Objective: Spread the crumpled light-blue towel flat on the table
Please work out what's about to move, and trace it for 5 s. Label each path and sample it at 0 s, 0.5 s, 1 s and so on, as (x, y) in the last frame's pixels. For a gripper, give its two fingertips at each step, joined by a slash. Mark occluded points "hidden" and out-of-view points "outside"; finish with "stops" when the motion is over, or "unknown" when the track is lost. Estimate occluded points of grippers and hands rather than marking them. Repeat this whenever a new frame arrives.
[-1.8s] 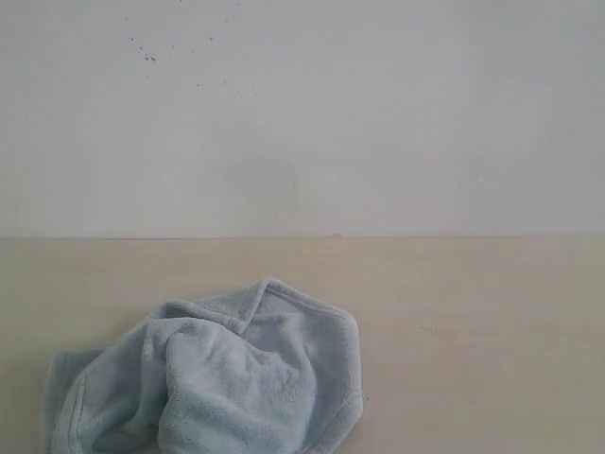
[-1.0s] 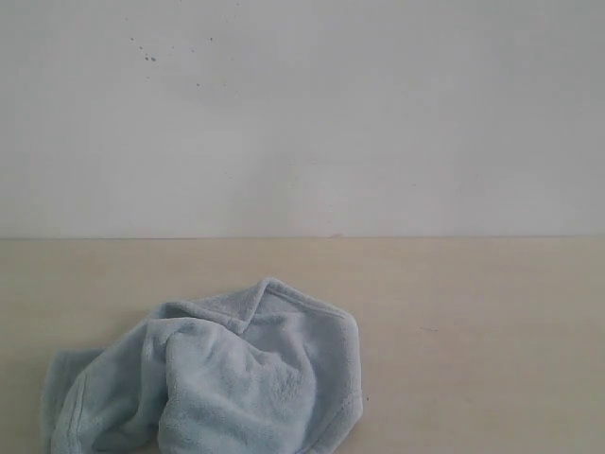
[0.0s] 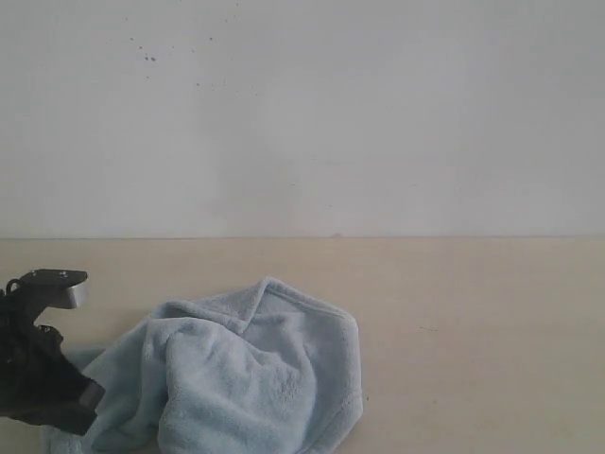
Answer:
robot's left gripper: (84, 427)/(87, 428) (41, 420)/(110, 447) (68, 404)/(112, 415) (55, 419)/(109, 433) (99, 420)/(104, 421) (159, 310)/(162, 310) (160, 267)/(163, 268) (164, 268)/(167, 268) (166, 261)/(169, 261) stops
robot's right gripper: outside outside outside outside outside outside outside outside outside outside (439, 381)/(439, 381)

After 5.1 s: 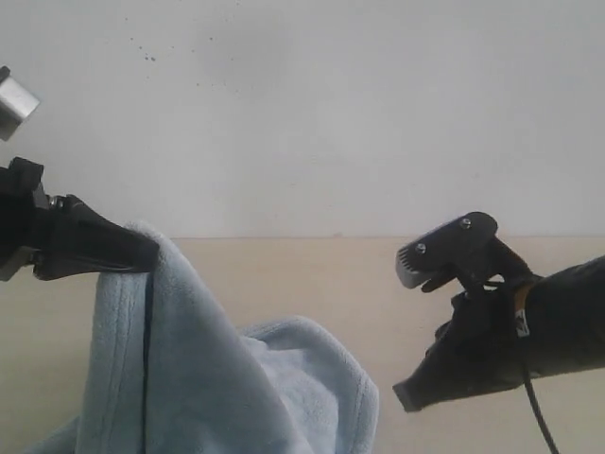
light-blue towel: (214, 375) (214, 382) (214, 383) (214, 383) (257, 390) (310, 399) (364, 409) (336, 431) (326, 437) stops
robot's left gripper: (164, 263)/(167, 263) (152, 298)/(155, 298) (153, 292)/(156, 293) (153, 292)/(156, 292) (143, 274)/(146, 275) (25, 232)/(29, 234) outside outside outside/(41, 417) outside outside
robot's right gripper: (438, 362)/(439, 362) (348, 419)/(364, 417) (354, 388)/(391, 382) (353, 408)/(369, 406) (360, 351)/(362, 351) (539, 219)/(541, 219) (563, 325)/(564, 324) (525, 331)/(582, 313) (406, 331)/(461, 321) (347, 378)/(400, 352) (346, 377)/(399, 351)

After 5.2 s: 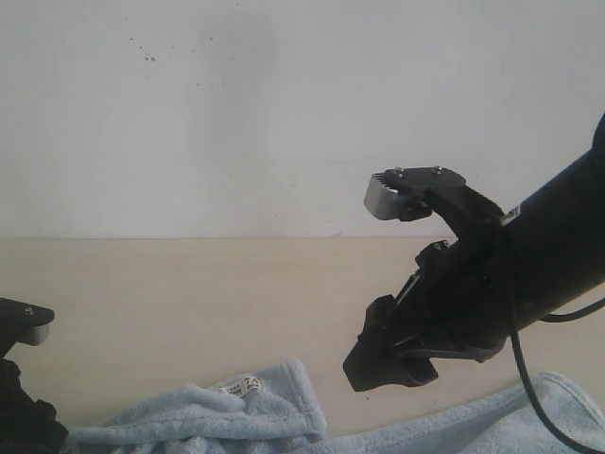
light-blue towel: (326, 437) (325, 437) (324, 437) (302, 431) (274, 428) (269, 426) (267, 426) (267, 426) (284, 428) (378, 363) (326, 317)
robot's left gripper: outside outside outside (36, 387)/(40, 388) outside outside outside outside outside outside outside
robot's right gripper: (346, 377)/(399, 351) (346, 377)/(399, 351) (346, 377)/(399, 351) (349, 399)/(401, 370) outside/(343, 415) outside outside/(293, 433) (316, 448)/(318, 447) (476, 339)/(477, 337) outside outside

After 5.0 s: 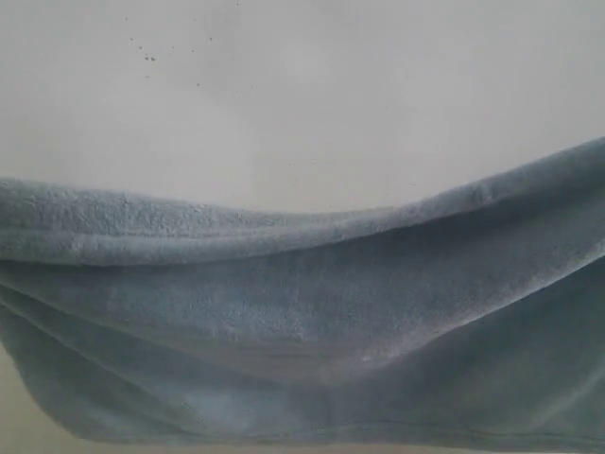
light-blue towel: (326, 317) (328, 340) (330, 363) (334, 379) (343, 386) (345, 388) (345, 388) (345, 388) (345, 388) (355, 385) (373, 380)
robot's left gripper: outside outside outside (3, 263)/(60, 267) outside/(82, 228) (44, 270)/(48, 270) (199, 347)/(202, 349) (208, 334)/(211, 335) (209, 332)/(213, 334) (194, 329)/(197, 330) (151, 447)/(153, 450)
robot's right gripper: outside outside outside (542, 265)/(577, 260) (569, 251)/outside outside outside outside outside outside outside

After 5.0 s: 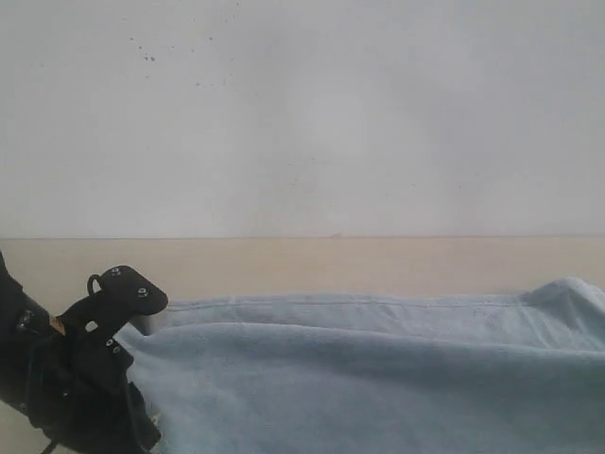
robot's left gripper: (151, 447)/(153, 450) (139, 401)/(143, 405) (151, 417)/(184, 444) (132, 413)/(165, 439) outside (127, 402)/(129, 404) outside (135, 446)/(138, 446) (159, 426)/(162, 427) (159, 427)/(162, 428) (161, 432)/(164, 432)
robot's right gripper: outside outside (566, 271)/outside (540, 273)/(595, 281) (540, 288)/(597, 297) (541, 290)/(597, 299) (541, 293)/(597, 301) outside outside stops

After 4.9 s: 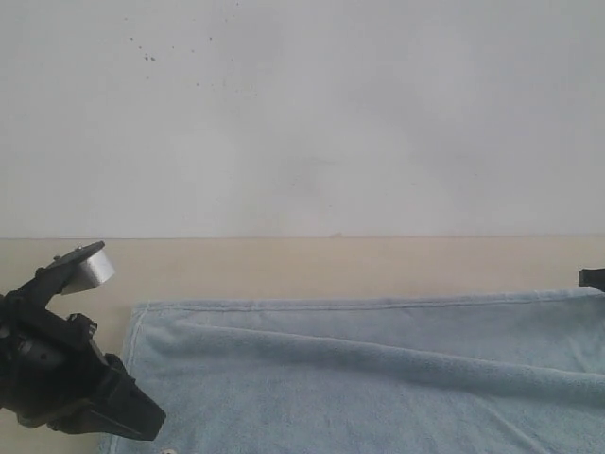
robot's left gripper: (161, 432)/(164, 432) (161, 432)/(164, 433) (167, 388)/(170, 389) (200, 314)/(202, 315) (172, 320)/(174, 321) (173, 330)/(175, 331) (164, 332)/(166, 333) (125, 215)/(128, 215) outside outside outside
robot's right gripper: outside outside outside outside outside outside outside outside (550, 296)/(550, 296) outside outside

